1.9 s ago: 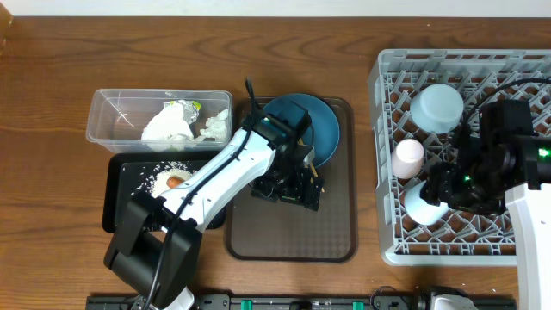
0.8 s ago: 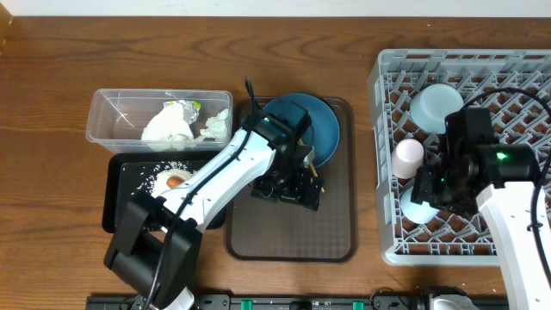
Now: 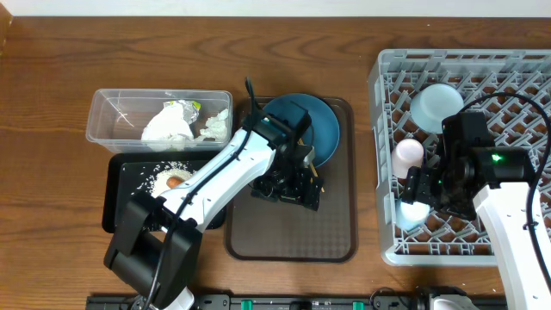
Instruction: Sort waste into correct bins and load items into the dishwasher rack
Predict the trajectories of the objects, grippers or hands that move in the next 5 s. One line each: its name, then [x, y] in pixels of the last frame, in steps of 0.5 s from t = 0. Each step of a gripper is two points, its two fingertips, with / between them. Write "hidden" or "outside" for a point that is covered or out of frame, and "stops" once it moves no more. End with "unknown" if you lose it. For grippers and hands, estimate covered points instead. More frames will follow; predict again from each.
robot's left gripper: [279, 200]/[317, 209] [280, 200]/[317, 208] [264, 192]/[302, 195] [205, 158]/[240, 143] [147, 162]/[176, 135] [141, 164]/[169, 135] stops
robot's right gripper: [407, 195]/[446, 206] [407, 196]/[444, 206] [401, 196]/[438, 205] [388, 185]/[426, 191] [345, 166]/[383, 163] [270, 161]/[307, 143] [268, 154]/[281, 148] [285, 166]/[297, 162] [291, 164]/[303, 160] [287, 159]/[301, 154] [290, 161]/[306, 155]

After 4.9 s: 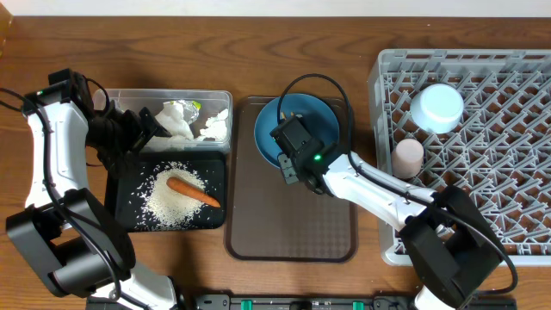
wooden chopstick: [297, 152] [295, 153] hidden hidden [438, 168] [459, 169] [452, 170] [449, 177] [449, 194] stops
robot's right gripper: [289, 161]/[306, 155] [296, 159]/[298, 158] [296, 154]/[296, 154] [373, 156]/[373, 156] [442, 176]/[443, 176] [470, 180]/[471, 180] [450, 181]/[451, 181] [446, 185]/[448, 185] [441, 186]/[459, 185] [438, 183]/[456, 183] [388, 158]/[405, 159]

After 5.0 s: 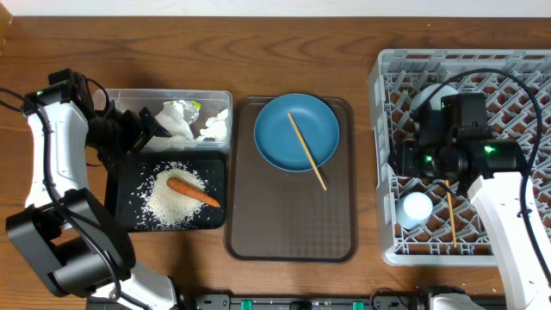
wooden chopstick: [307, 152] [307, 152] [307, 152] [307, 152] [302, 152] [300, 152] [344, 149] [441, 178] [461, 183] [453, 179] [448, 175]
robot's right gripper: [388, 158]/[405, 159] [340, 146]/[357, 144] [309, 155]/[330, 147] [296, 164]/[316, 157] [302, 164]/[309, 162] [305, 161]/[305, 161] [358, 165]/[359, 165] [449, 194]/[449, 194] [461, 198]/[461, 198] [452, 196]/[452, 196] [447, 189]/[447, 189]

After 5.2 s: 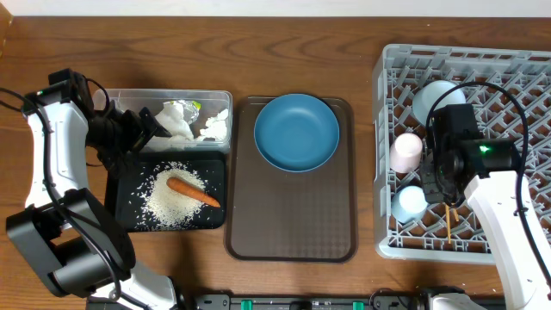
robot's right gripper: [447, 188]/[447, 188] [448, 190]/[448, 190] [452, 191]/[452, 191] [456, 191]/[456, 191] [451, 189]/[455, 189] [436, 189]/[461, 188] [405, 172]/[444, 172] [397, 169]/[442, 168] [397, 169]/[442, 168] [397, 166]/[442, 165] [396, 170]/[406, 173]

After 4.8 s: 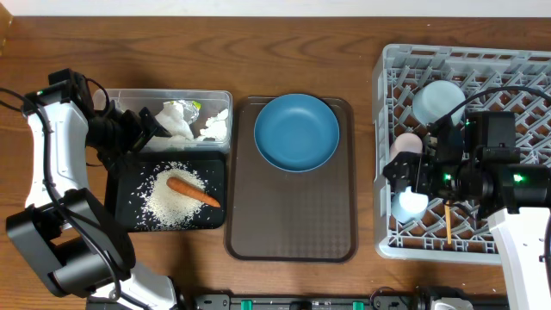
robot's right gripper: [386, 170]/[420, 177] [383, 163]/[399, 166] [382, 164]/[400, 166] [383, 169]/[392, 170] [387, 172]/[389, 172] [390, 177]/[392, 177] [386, 176]/[405, 177] [373, 160]/[419, 160] [373, 161]/[419, 160] [374, 159]/[421, 158] [422, 151]/[480, 156]

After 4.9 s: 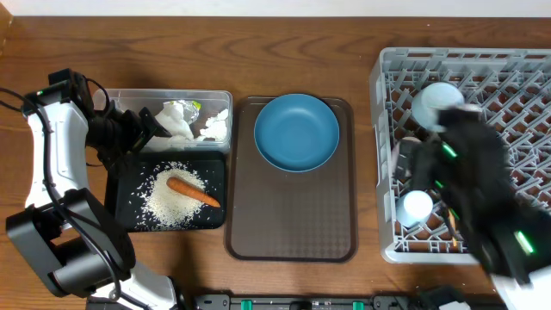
robot's left gripper: [141, 164]/[169, 135] [141, 164]/[169, 135] [141, 164]/[169, 135] [141, 164]/[169, 135] [141, 164]/[169, 135] [141, 164]/[169, 135] [141, 164]/[169, 135] [141, 164]/[169, 135] [141, 164]/[169, 135] [136, 158]/[165, 130] [112, 152]/[151, 126]
robot's right gripper: [404, 144]/[459, 148] [472, 212]/[534, 214] [450, 196]/[505, 201] [412, 169]/[457, 170] [396, 176]/[440, 176] [399, 177]/[447, 175] [407, 175]/[455, 176] stops

